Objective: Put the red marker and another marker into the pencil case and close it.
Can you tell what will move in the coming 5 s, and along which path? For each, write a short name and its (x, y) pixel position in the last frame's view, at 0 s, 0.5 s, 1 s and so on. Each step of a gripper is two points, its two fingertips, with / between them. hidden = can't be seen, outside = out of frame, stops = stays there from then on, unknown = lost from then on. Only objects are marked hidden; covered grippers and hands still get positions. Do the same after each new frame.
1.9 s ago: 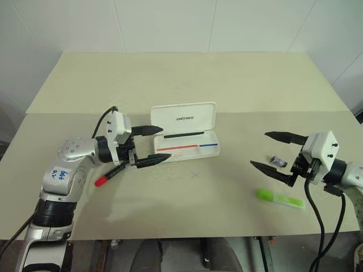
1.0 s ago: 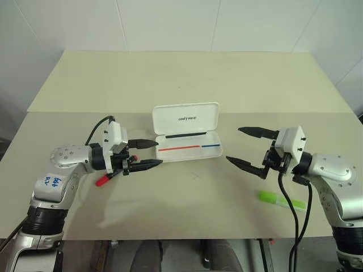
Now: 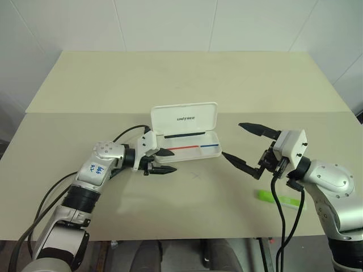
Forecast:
white pencil case: (185, 133) (185, 133) (196, 142) (202, 153) (201, 158) stops
red and black marker: (116, 171) (116, 171) (116, 171) hidden hidden hidden (116, 171) (116, 171) (116, 171) (117, 171) (125, 173)
left gripper: (175, 154)/(177, 169) (173, 156)/(175, 163) (181, 167)/(182, 171) (184, 177)/(186, 183) (183, 182)/(184, 189) (178, 175)/(180, 196) (143, 170)/(148, 199) (104, 157)/(118, 180) (109, 162)/(120, 177) (114, 166)/(121, 175) (126, 170)/(130, 176)
right gripper: (238, 124)/(221, 152) (237, 111)/(219, 141) (244, 124)/(228, 153) (260, 145)/(248, 175) (258, 143)/(244, 172) (246, 139)/(234, 169) (232, 137)/(224, 170) (223, 134)/(217, 168) (223, 132)/(216, 166) (224, 130)/(215, 164) (224, 130)/(215, 163)

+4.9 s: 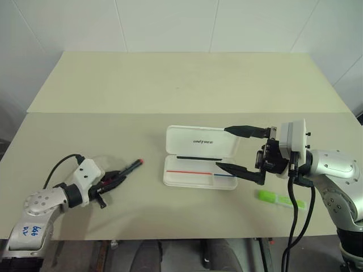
red and black marker: (121, 175) (143, 168) (172, 164) (188, 165) (192, 165) (191, 165) (191, 164) (191, 162) (191, 160) stops
green highlighter: (281, 199) (281, 199) (281, 199) (281, 199) (281, 199) (281, 199) (281, 199) (281, 199) (281, 199) (281, 199) (276, 191)
left gripper: (121, 172)/(126, 177) (143, 165)/(146, 173) (172, 161)/(174, 169) (187, 161)/(189, 169) (192, 160)/(193, 169) (193, 156)/(194, 178) (187, 158)/(188, 188) (179, 163)/(179, 198) (175, 167)/(174, 204) (177, 166)/(175, 203) (174, 163)/(173, 200)
right gripper: (224, 129)/(215, 163) (226, 132)/(217, 164) (233, 135)/(222, 167) (234, 132)/(221, 164) (234, 131)/(221, 163) (236, 135)/(222, 166) (251, 148)/(239, 178) (270, 164)/(259, 191) (283, 177)/(273, 202) (287, 185)/(283, 206) (285, 187)/(282, 200)

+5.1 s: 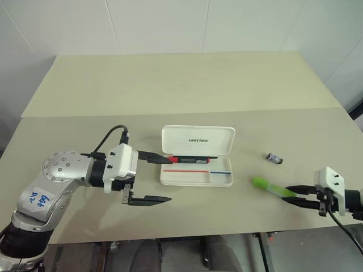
green highlighter: (275, 189) (244, 171) (218, 173) (191, 175) (176, 177) (178, 176) (176, 176) (176, 176) (178, 176) stops
left gripper: (173, 163)/(172, 199) (144, 165)/(143, 197) (145, 164)/(144, 197) (145, 164)/(145, 196) (146, 164)/(147, 196) (148, 162)/(149, 194) (145, 163)/(145, 193) (151, 175)/(151, 177) (157, 173)/(156, 175) (165, 166)/(165, 177) (171, 154)/(173, 182)
right gripper: (285, 188)/(281, 198) (254, 167)/(253, 180) (226, 168)/(226, 181) (199, 170)/(199, 182) (182, 169)/(183, 184) (191, 156)/(193, 186) (219, 152)/(218, 184) (225, 150)/(223, 181) (226, 146)/(222, 177) (236, 148)/(231, 177) (264, 148)/(256, 170)

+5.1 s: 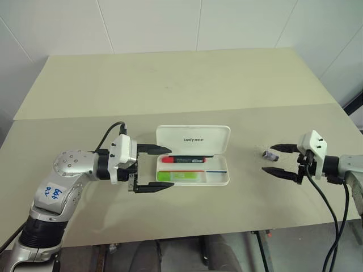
white pencil case: (194, 155) (194, 155) (194, 155) (194, 155) (194, 155) (194, 155) (194, 155) (194, 155) (194, 155) (195, 161) (196, 171)
small gray eraser: (271, 156) (271, 156) (269, 157) (240, 159) (216, 176) (217, 177) (217, 177) (217, 177) (217, 177) (218, 178) (220, 179)
left gripper: (172, 151)/(174, 184) (175, 147)/(178, 179) (176, 143)/(179, 176) (167, 150)/(170, 181) (164, 153)/(167, 185) (164, 152)/(167, 184) (160, 151)/(164, 182) (150, 157)/(151, 167) (147, 147)/(147, 149) (158, 142)/(159, 144) (174, 154)/(174, 156)
right gripper: (270, 147)/(261, 168) (271, 150)/(263, 166) (271, 155)/(266, 160) (239, 157)/(238, 164) (216, 172)/(216, 180) (216, 167)/(217, 184) (223, 156)/(225, 185) (237, 148)/(233, 177) (238, 143)/(232, 172) (234, 141)/(227, 170) (234, 141)/(225, 169)

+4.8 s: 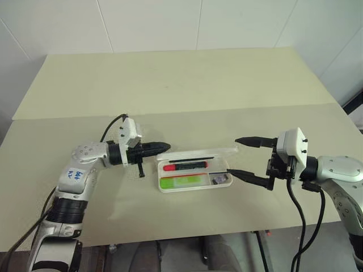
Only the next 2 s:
left gripper: (171, 145)/(171, 147) (178, 167)/(178, 169) (183, 176)/(183, 178) (165, 162)/(167, 176) (146, 147)/(153, 174)

